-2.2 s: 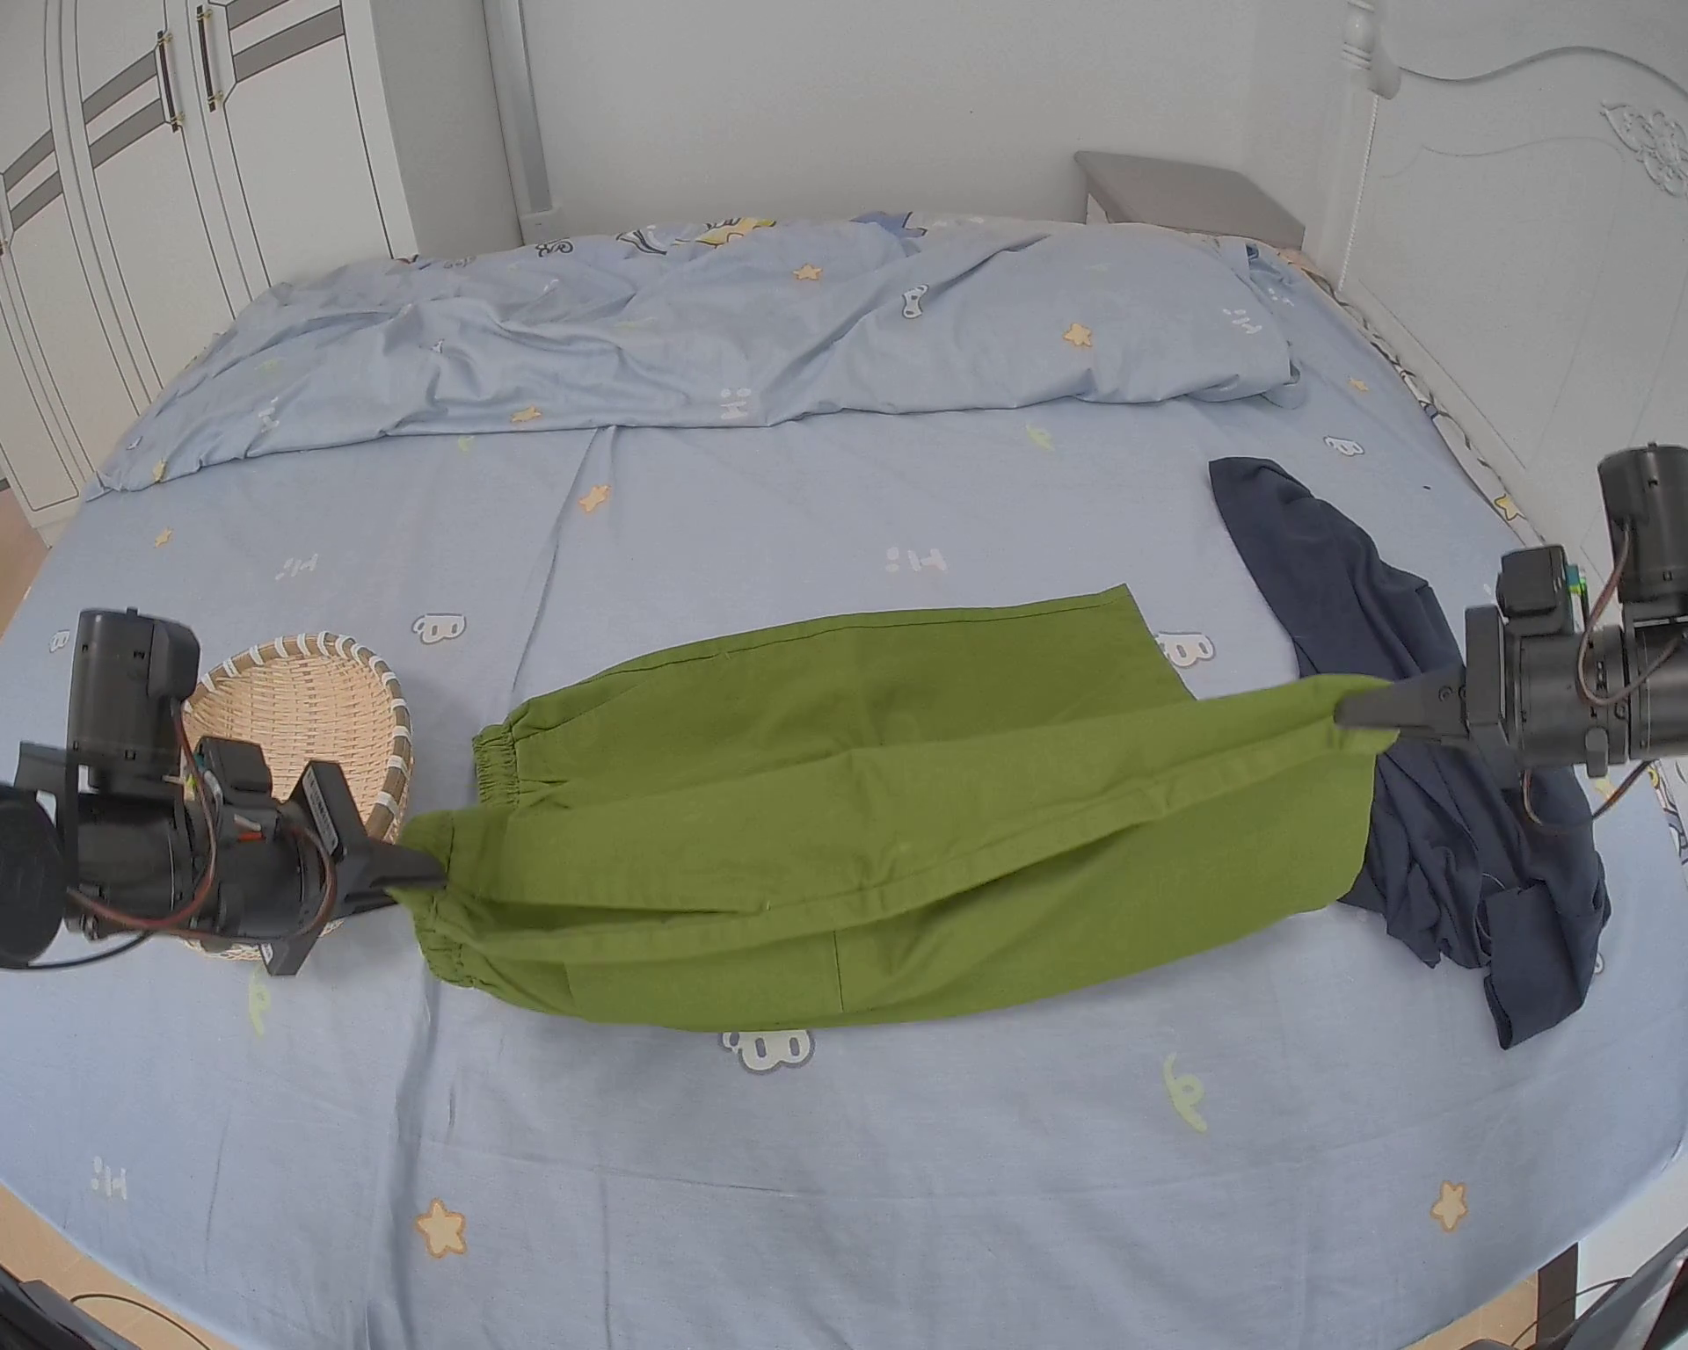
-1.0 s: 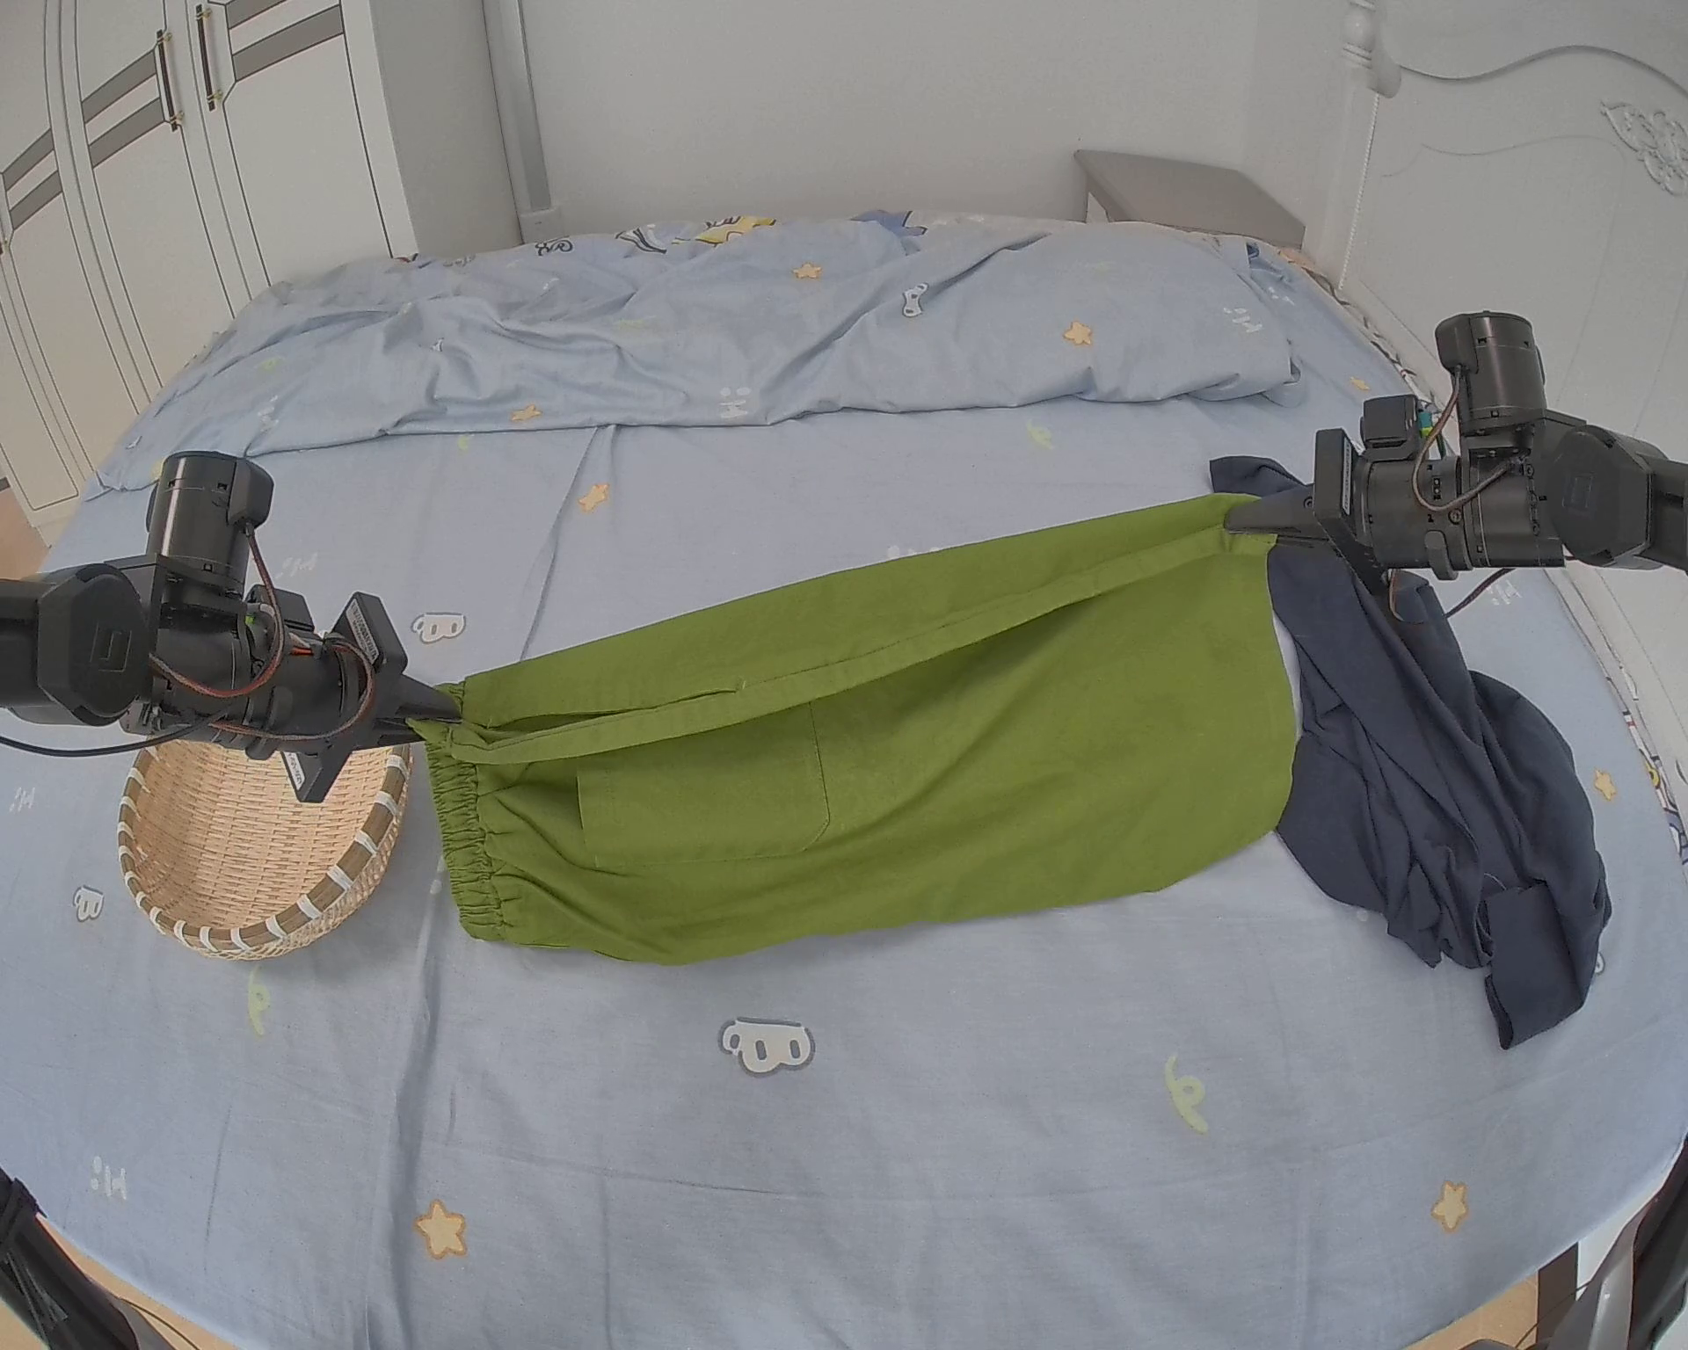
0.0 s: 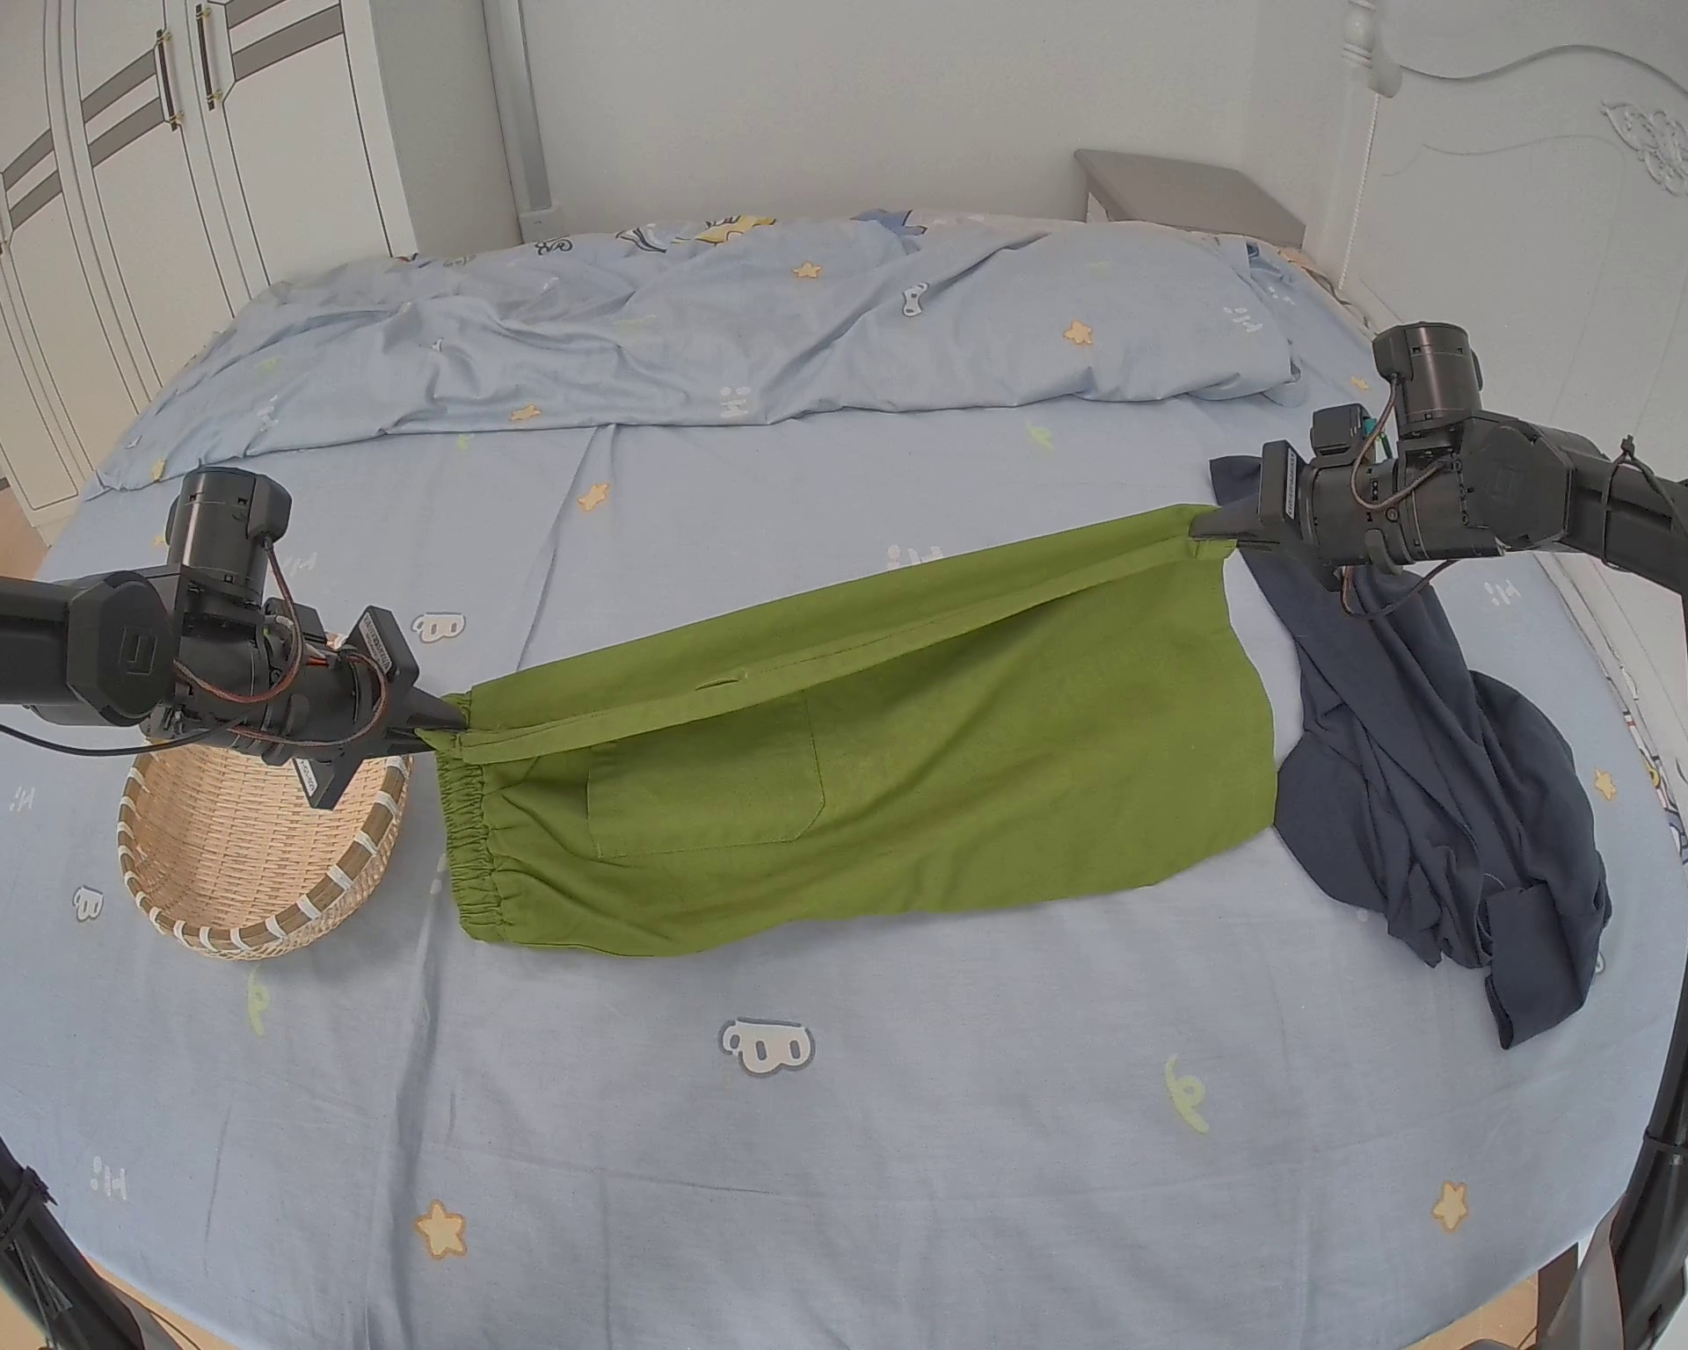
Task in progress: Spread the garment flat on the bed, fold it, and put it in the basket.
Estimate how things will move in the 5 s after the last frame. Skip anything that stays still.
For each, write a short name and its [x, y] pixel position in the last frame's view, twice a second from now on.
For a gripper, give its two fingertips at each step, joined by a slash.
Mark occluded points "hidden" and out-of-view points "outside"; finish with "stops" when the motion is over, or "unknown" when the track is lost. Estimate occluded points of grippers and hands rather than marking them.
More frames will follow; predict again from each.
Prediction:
robot's left gripper: [441, 726]/[449, 715] [445, 735]/[454, 724] [435, 758]/[489, 687] [448, 738]/[522, 633] [595, 754]/[690, 657] [657, 703]/[749, 618] [613, 628]/[690, 537] [576, 629]/[657, 526] [507, 820]/[591, 720] [439, 852]/[520, 782] [458, 845]/[540, 785]
robot's right gripper: [1197, 533]/[1202, 537] [1185, 563]/[1191, 567] [1157, 557]/[1207, 593] [1151, 522]/[1224, 578] [1199, 561]/[1269, 622] [1236, 525]/[1302, 591] [1247, 513]/[1312, 580] [1249, 511]/[1314, 579] [1252, 511]/[1314, 580] [1235, 531]/[1298, 597] [1213, 539]/[1277, 603]

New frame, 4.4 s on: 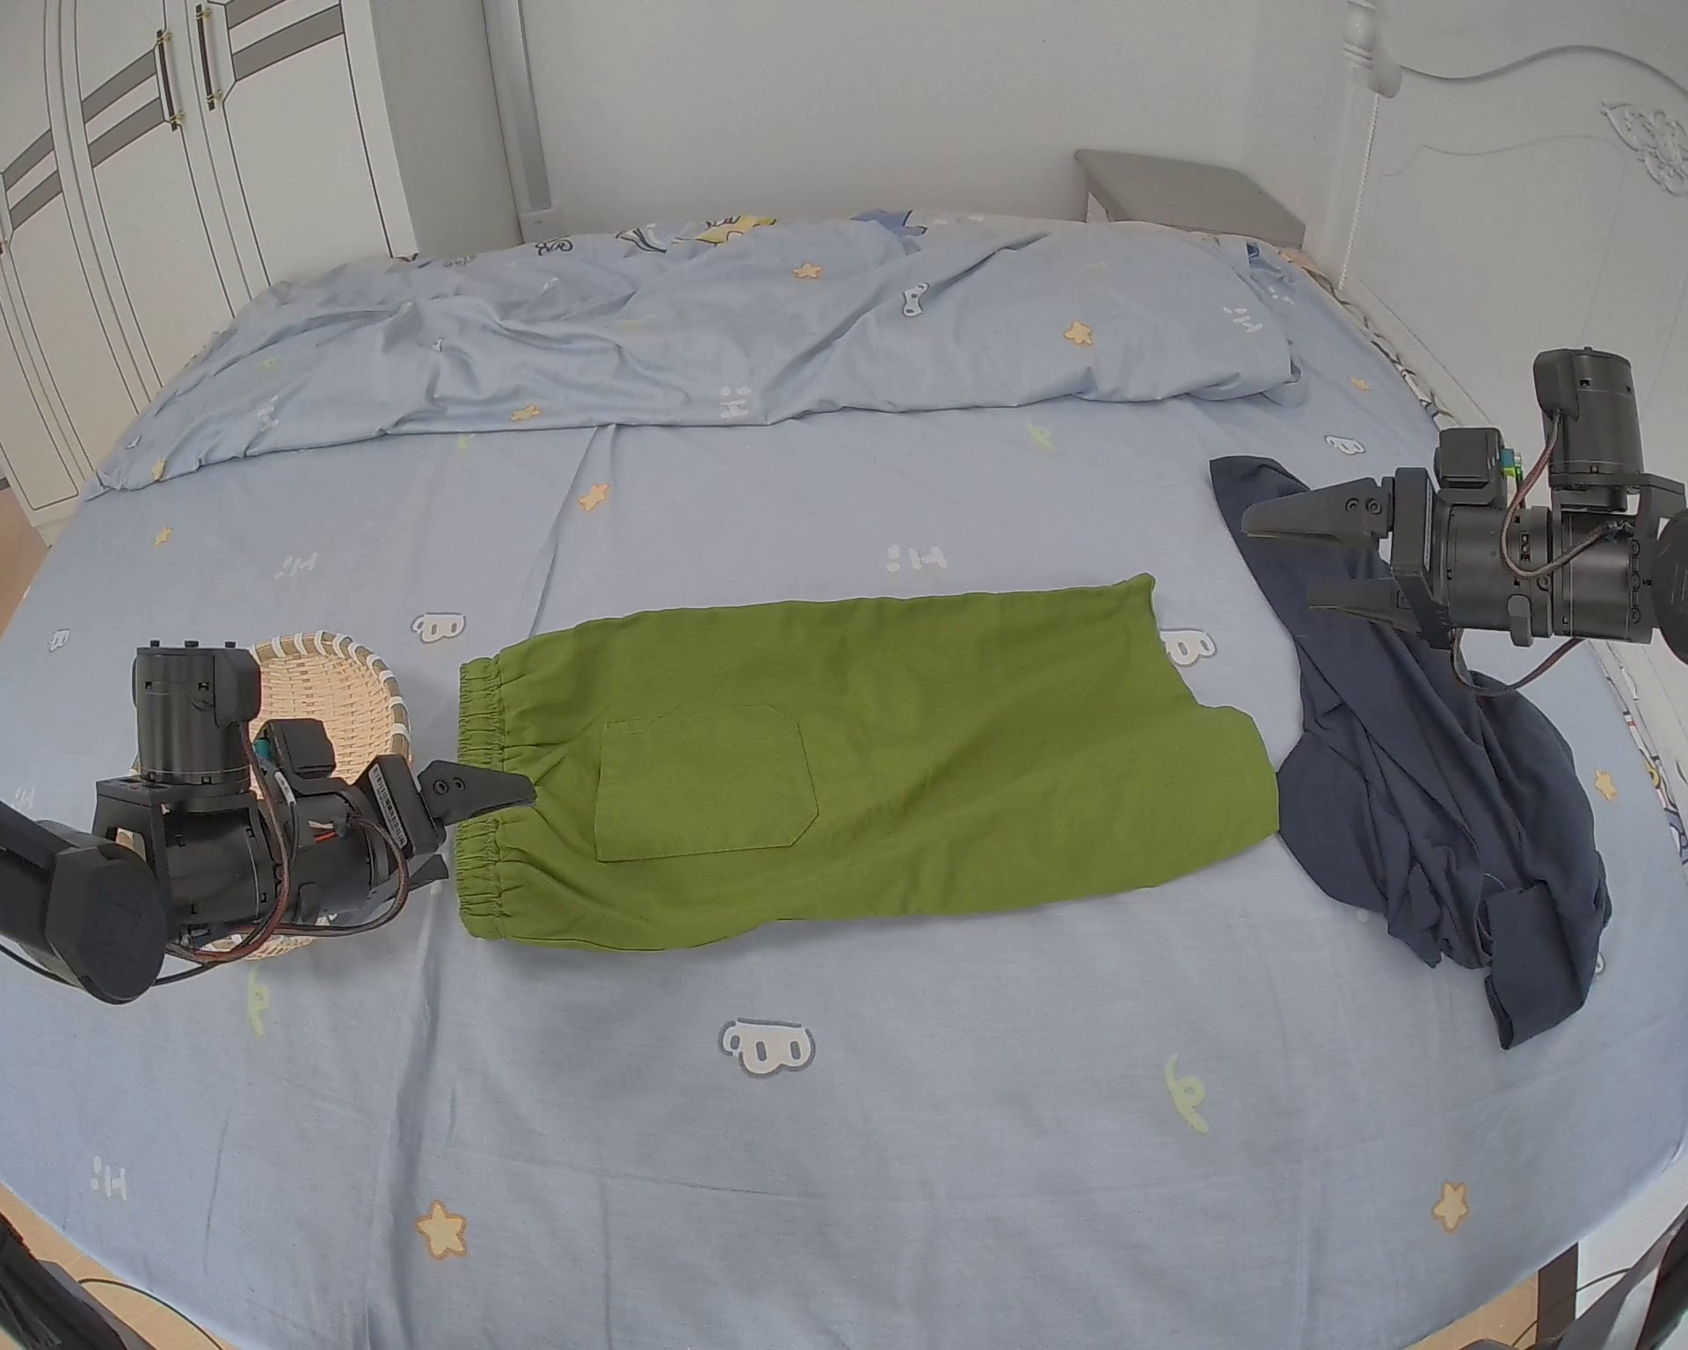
green shorts: [849, 759] [849, 759] [849, 759] [849, 760] [847, 761] [845, 763] [840, 765] [819, 765] [798, 765] [781, 765] [782, 765]
robot's left gripper: [439, 853]/[521, 781] [458, 840]/[540, 778] [472, 840]/[553, 783] [475, 855]/[560, 805] [495, 848]/[580, 800] [524, 824]/[536, 818] [504, 816]/[516, 808] [441, 794]/[454, 787] [427, 778]/[440, 769] stops
robot's right gripper: [1240, 527]/[1302, 594] [1217, 538]/[1281, 602] [1204, 552]/[1269, 614] [1201, 554]/[1267, 616] [1201, 557]/[1266, 617] [1201, 554]/[1266, 616] [1202, 553]/[1267, 615] [1194, 561]/[1261, 622] [1165, 637]/[1235, 692] [1129, 736]/[1194, 771] [1109, 737]/[1169, 782]

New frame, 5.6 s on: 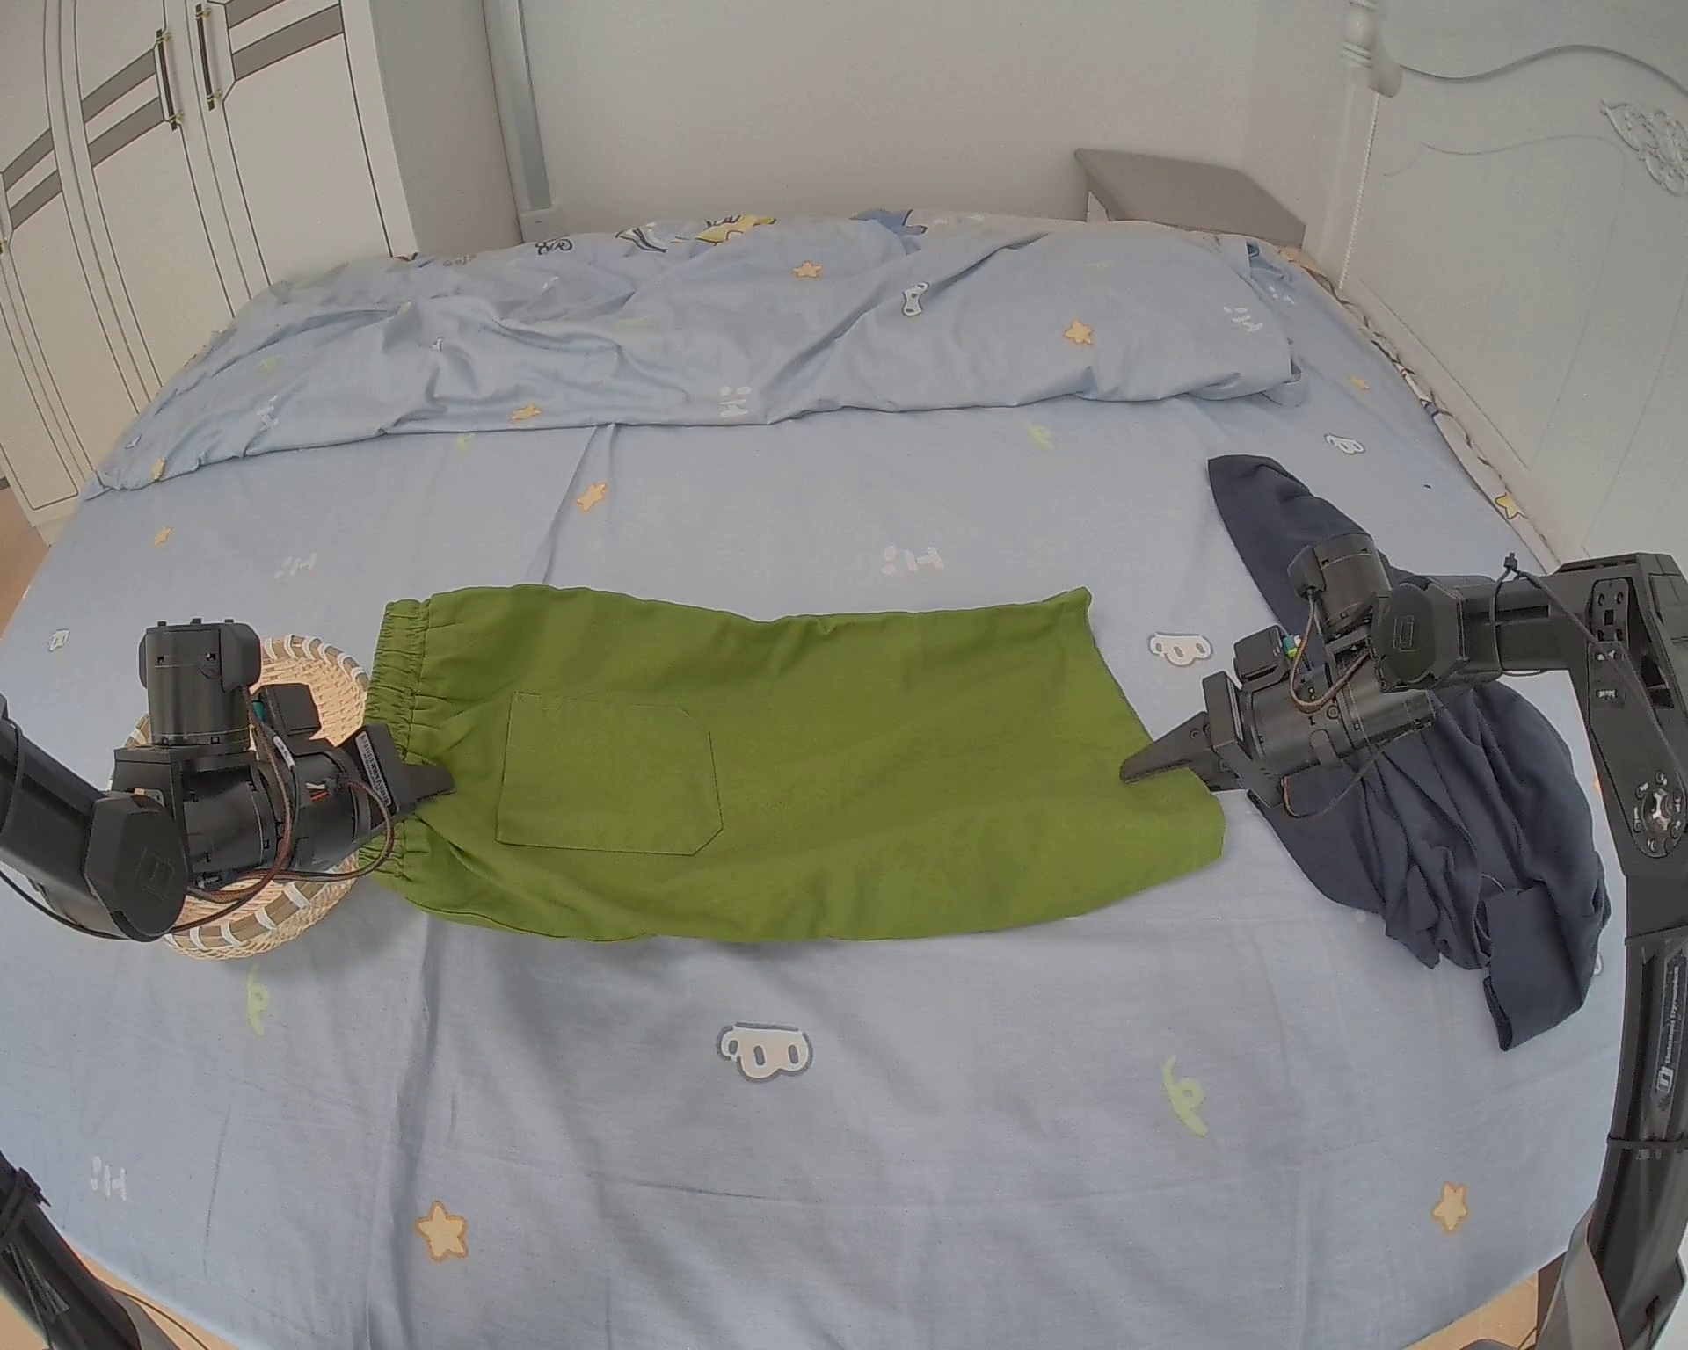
green shorts: [783, 765] [789, 773] [816, 874] [837, 965] [828, 1016] [819, 1067] [809, 1107] [799, 1103] [793, 1097] [783, 1081] [754, 1066]
robot's left gripper: [427, 778]/[439, 769] [428, 779]/[441, 770] [419, 839]/[432, 830] [422, 985]/[435, 978] [419, 1120]/[433, 1116] [422, 1138]/[435, 1134] [394, 1112]/[407, 1108] [386, 1102]/[399, 1097] [381, 1096]/[394, 1091] [375, 1077]/[387, 1073] [360, 1014]/[373, 1010]
robot's right gripper: [1118, 773]/[1142, 791] [1141, 771]/[1146, 775] [1204, 787]/[1209, 792] [1261, 965]/[1266, 969] [1272, 1092]/[1276, 1094] [1240, 1075]/[1272, 1084] [1257, 984]/[1301, 1010] [1114, 996]/[1171, 1006] [1026, 926]/[1094, 951] [1045, 816]/[1108, 863] [1152, 699]/[1200, 773]

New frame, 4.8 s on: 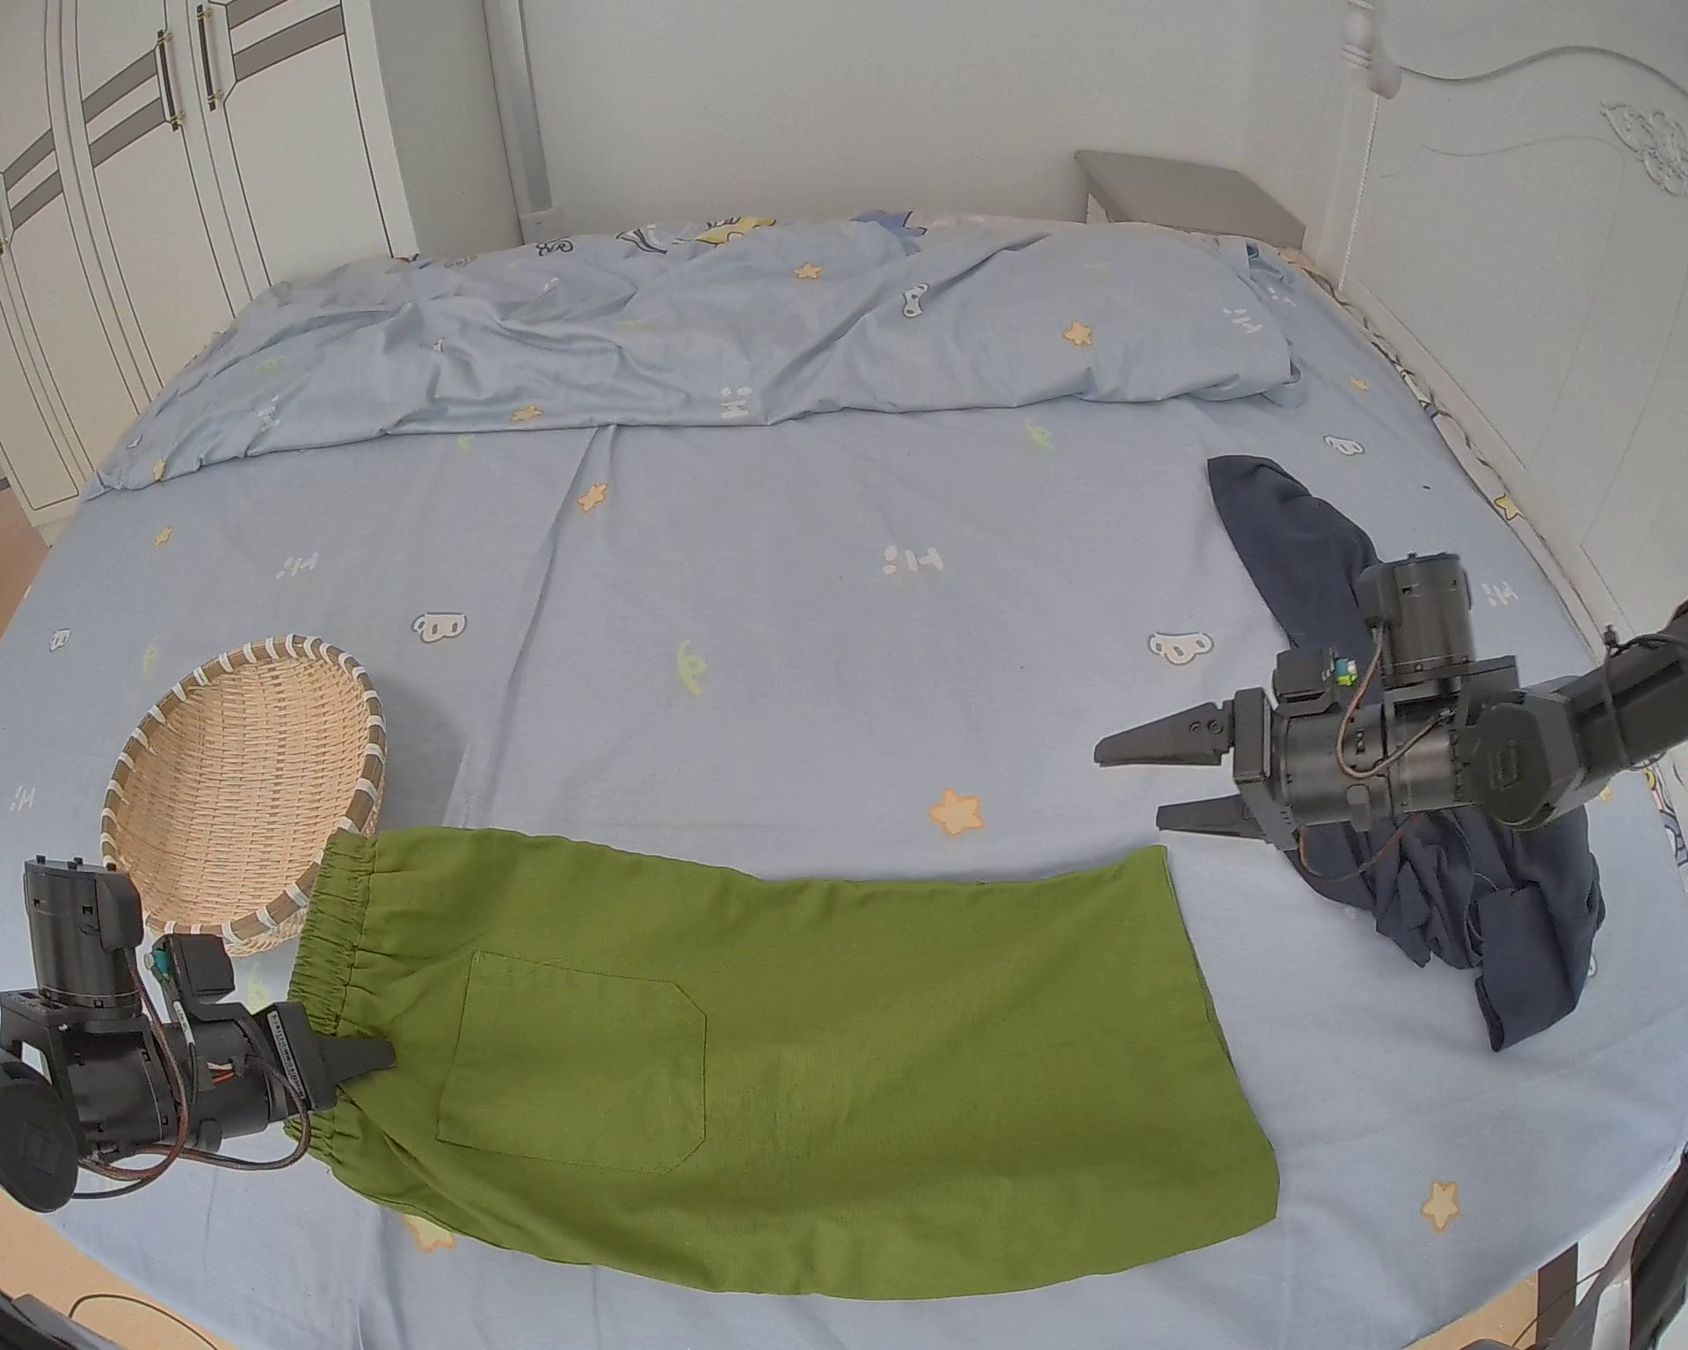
green shorts: [775, 1068] [723, 1064] [688, 1053] [693, 1041] [764, 1042] [851, 1058] [885, 1077] [893, 1089] [896, 1098] stops
robot's left gripper: [367, 1042]/[379, 1038] [333, 1023]/[347, 1020] [234, 906]/[248, 904] [319, 905]/[338, 906] [536, 925]/[563, 927] [753, 989]/[785, 994] [902, 1085]/[935, 1093] [980, 1107]/[1016, 1117] [985, 1047]/[1191, 1052] [747, 1002]/[890, 933] [601, 1094]/[690, 1077]
robot's right gripper: [1095, 756]/[1154, 815] [1221, 644]/[1258, 730] [1267, 608]/[1296, 701] [1273, 607]/[1301, 699] [1281, 609]/[1309, 701] [1281, 614]/[1310, 705] [1279, 618]/[1309, 708] [1281, 619]/[1312, 708] [1282, 618]/[1313, 708] [1290, 612]/[1319, 703] [1355, 644]/[1367, 733]

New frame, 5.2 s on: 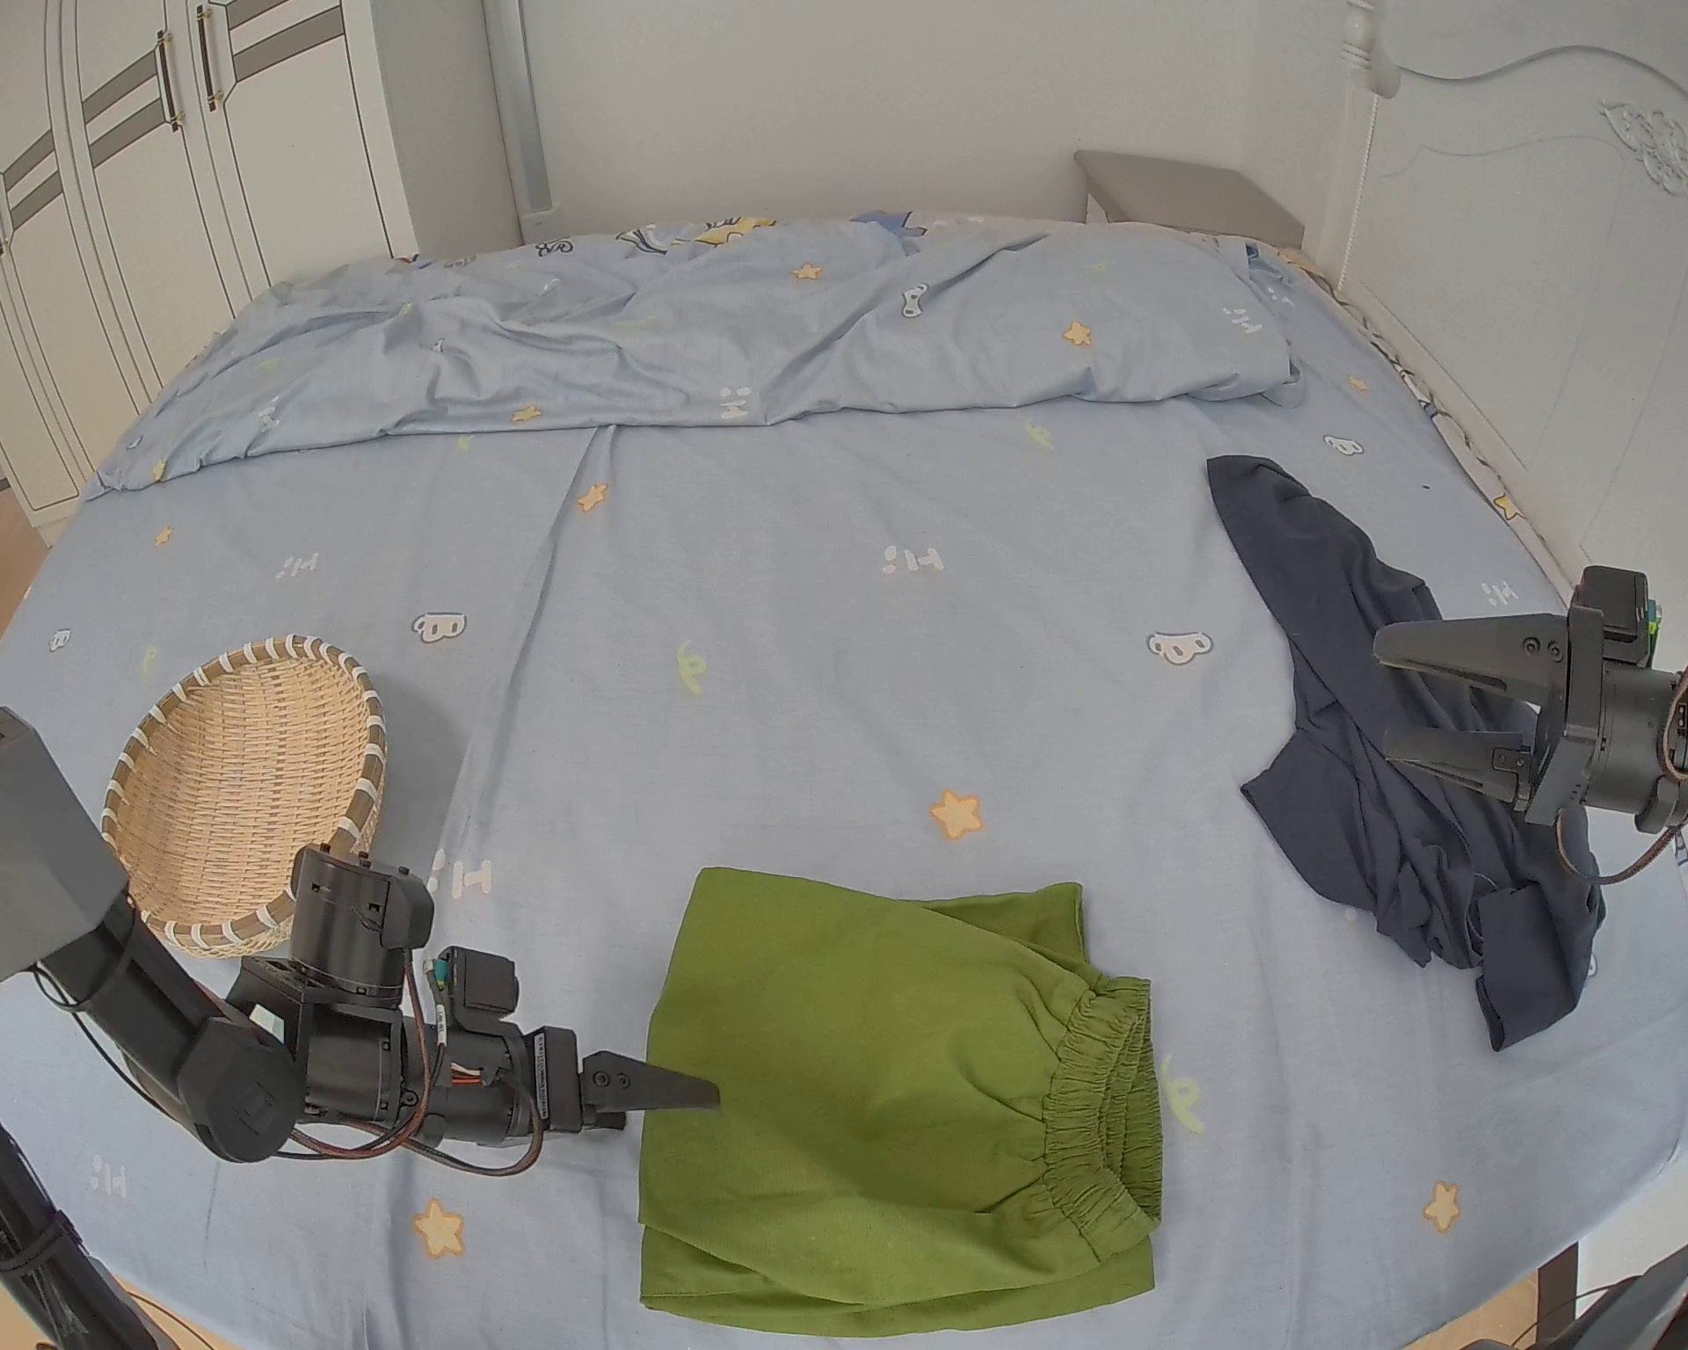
green shorts: [897, 1102] [897, 1102] [897, 1102] [901, 1102] [867, 1087] [808, 1050] [791, 1041] [805, 1055] [697, 858] [589, 662] [484, 649]
round wicker basket: [245, 796] [245, 796] [245, 796] [245, 796] [245, 796] [244, 796] [286, 799] [359, 804] [384, 816] [409, 828] [414, 827]
robot's left gripper: [617, 1107]/[704, 1087] [711, 1094]/[793, 1056] [736, 1122]/[820, 1090] [778, 1133]/[815, 1122] [765, 1096]/[773, 1093] [702, 1030]/[709, 1025] [709, 1033]/[717, 1028] [734, 1059]/[742, 1055] [715, 928]/[724, 926] [564, 593]/[573, 592] [397, 478]/[403, 474]
robot's right gripper: [1371, 651]/[1380, 738] [1375, 660]/[1382, 746] [1374, 662]/[1381, 747] [1373, 665]/[1380, 750] [1371, 669]/[1377, 753] [1369, 674]/[1377, 757] [1370, 674]/[1377, 757] [1372, 672]/[1379, 756] [1398, 657]/[1396, 741] [1432, 640]/[1419, 723] [1428, 655]/[1413, 735]

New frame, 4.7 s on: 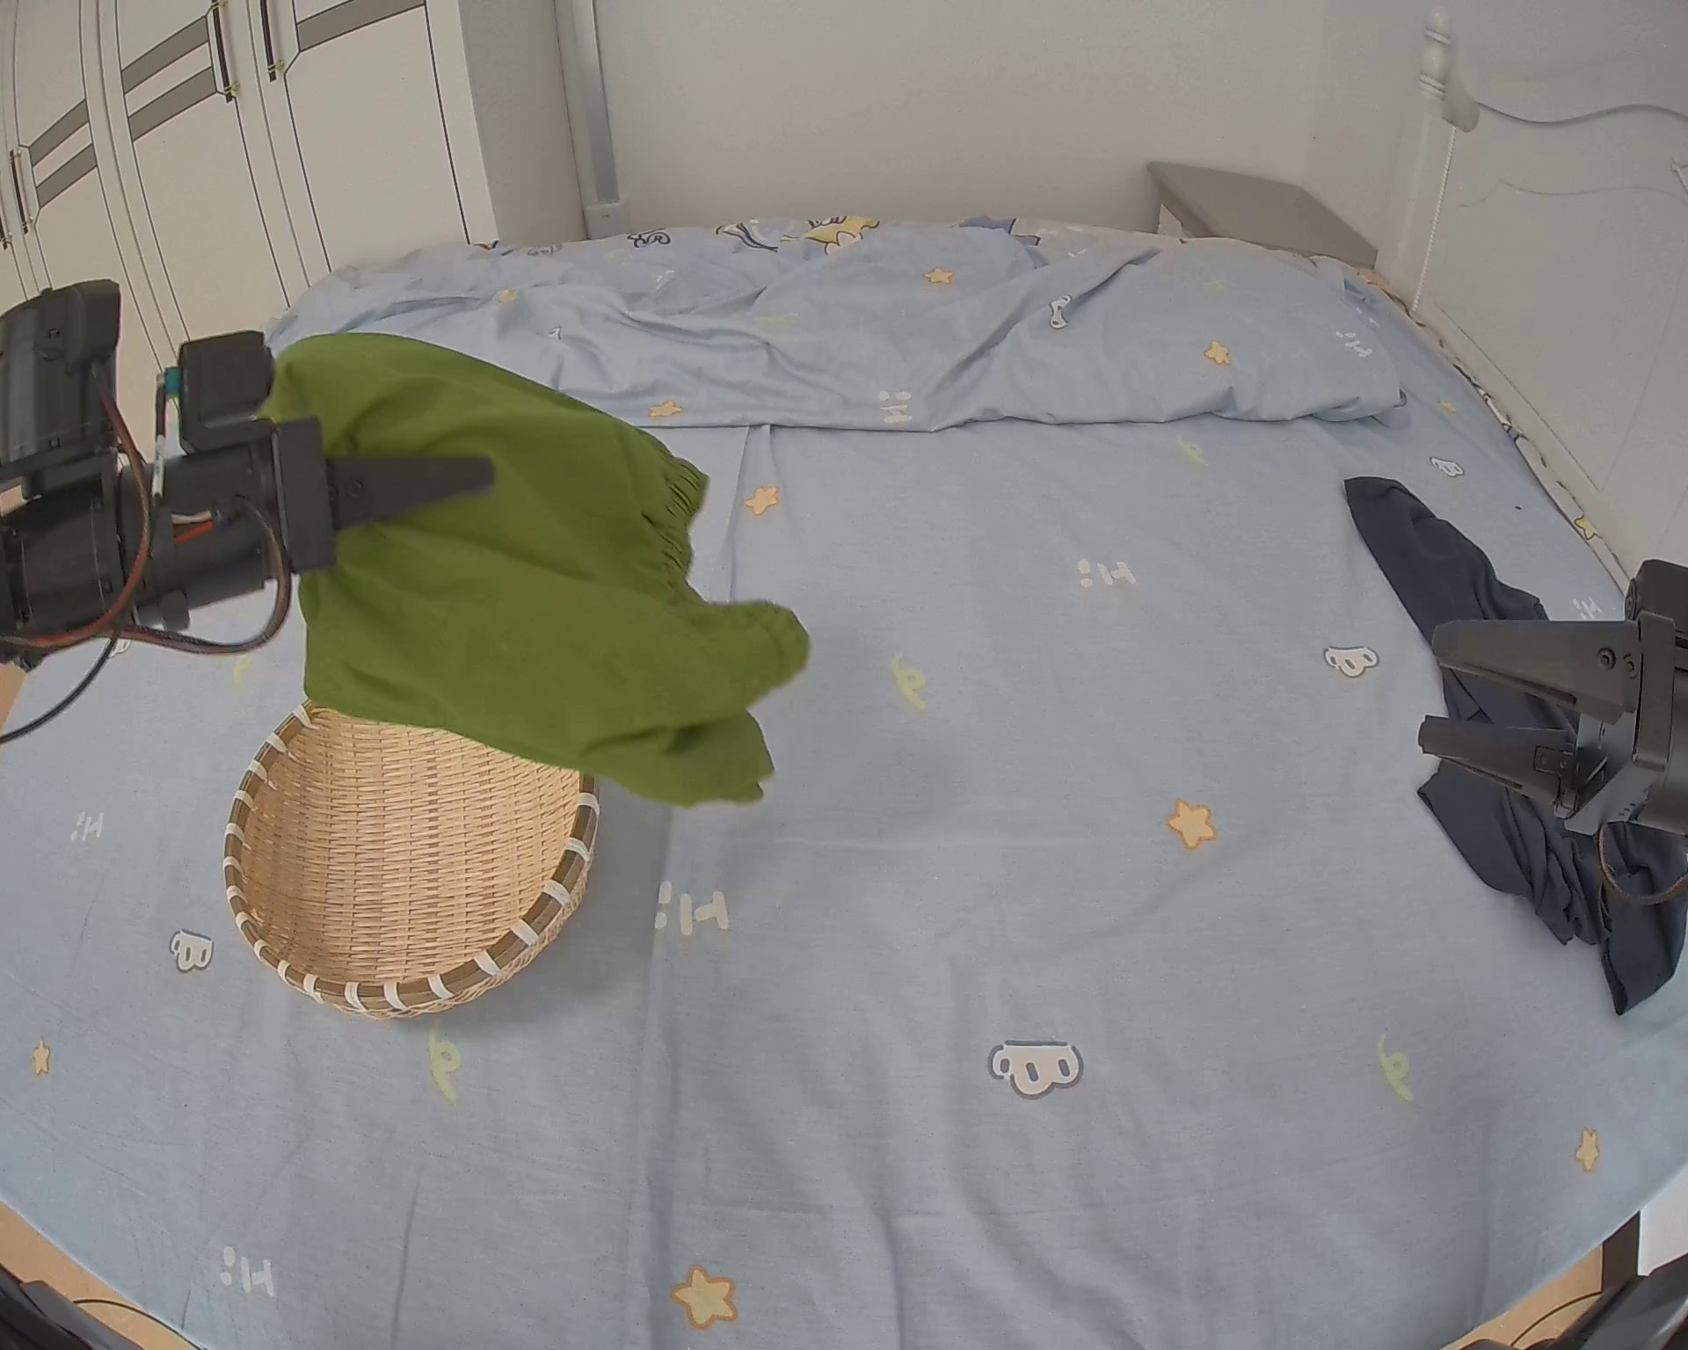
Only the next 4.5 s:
green shorts: [522, 575] [459, 699] [459, 802] stops
robot's left gripper: [469, 453]/[476, 450] [389, 601]/[396, 597] [348, 828]/[354, 824] [351, 816]/[357, 811] [367, 830]/[388, 816] [287, 827]/[373, 767] [150, 750]/[239, 698] [36, 948]/[103, 982] [155, 1195]/[262, 1312] [49, 1118]/[163, 1171]
robot's right gripper: [1431, 648]/[1417, 729] [1428, 656]/[1413, 736] [1442, 658]/[1419, 736] [1439, 667]/[1415, 743] [1432, 675]/[1409, 749] [1429, 679]/[1407, 753] [1458, 748]/[1429, 781] [1615, 1106]/[1580, 1004] outside/[1554, 1231] [1536, 1225]/[1605, 1122]

